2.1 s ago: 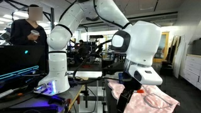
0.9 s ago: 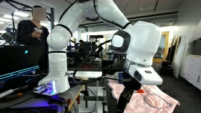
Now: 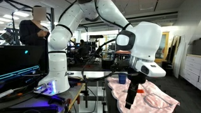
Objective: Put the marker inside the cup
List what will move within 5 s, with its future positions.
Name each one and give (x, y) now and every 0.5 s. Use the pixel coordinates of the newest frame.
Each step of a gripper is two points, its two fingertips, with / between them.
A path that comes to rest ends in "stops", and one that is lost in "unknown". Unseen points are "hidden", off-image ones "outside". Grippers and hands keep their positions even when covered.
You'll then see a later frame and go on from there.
gripper: (128, 108)/(131, 97) (131, 104)/(131, 93) (135, 100)/(132, 90) (135, 96)/(132, 87) (135, 92)/(132, 85) (139, 89)/(134, 82) (139, 88)/(133, 81) (140, 91)/(133, 84) (140, 94)/(132, 87) stops

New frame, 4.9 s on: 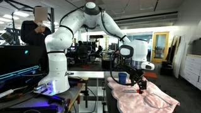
gray marker with orange cap: (133, 91) (133, 91) (133, 91) (133, 91) (133, 91) (133, 91) (133, 91) (134, 91) (135, 92) (135, 90) (138, 86)
gripper: (141, 94)/(133, 87) (142, 91)/(135, 85) (143, 92)/(136, 87) (147, 93)/(141, 88) (144, 93)/(139, 88) (142, 93)/(138, 87) (140, 93)/(136, 88) (137, 94)/(135, 90) (137, 93)/(136, 92) (138, 92)/(137, 90) (140, 88)/(139, 86)

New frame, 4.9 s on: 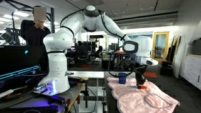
gray marker with orange cap: (137, 87) (140, 83) (144, 79) (146, 75) (147, 72) (146, 70) (144, 67) (143, 64) (142, 61) (140, 59) (138, 57)
gripper: (139, 89)/(138, 87) (143, 84)/(142, 83) (147, 80)/(145, 79) (149, 76)/(148, 75) (150, 72)/(148, 72) (149, 70)/(147, 69) (147, 67)/(146, 67) (146, 64)/(144, 63) (145, 61)/(143, 61) (143, 58)/(141, 58) (138, 57)/(137, 57)

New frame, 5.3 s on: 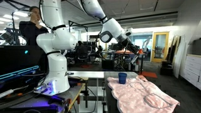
gray marker with orange cap: (137, 56) (136, 54) (133, 54) (131, 55) (128, 56) (127, 58) (126, 61) (125, 64) (125, 66) (124, 69) (124, 71)
gripper: (139, 55)/(138, 55) (139, 54)/(137, 53) (135, 54)/(134, 53) (133, 54)/(131, 53) (131, 54)/(129, 54) (130, 56)/(128, 55) (130, 58)/(128, 57) (130, 60)/(128, 60) (129, 63)/(127, 62) (128, 64)/(126, 63) (127, 66)/(125, 65)

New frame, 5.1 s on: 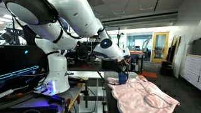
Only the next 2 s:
gray marker with orange cap: (124, 71) (123, 74) stops
gripper: (127, 66)/(125, 65) (126, 68)/(124, 67) (129, 68)/(124, 66) (132, 67)/(123, 63) (133, 67)/(125, 63)

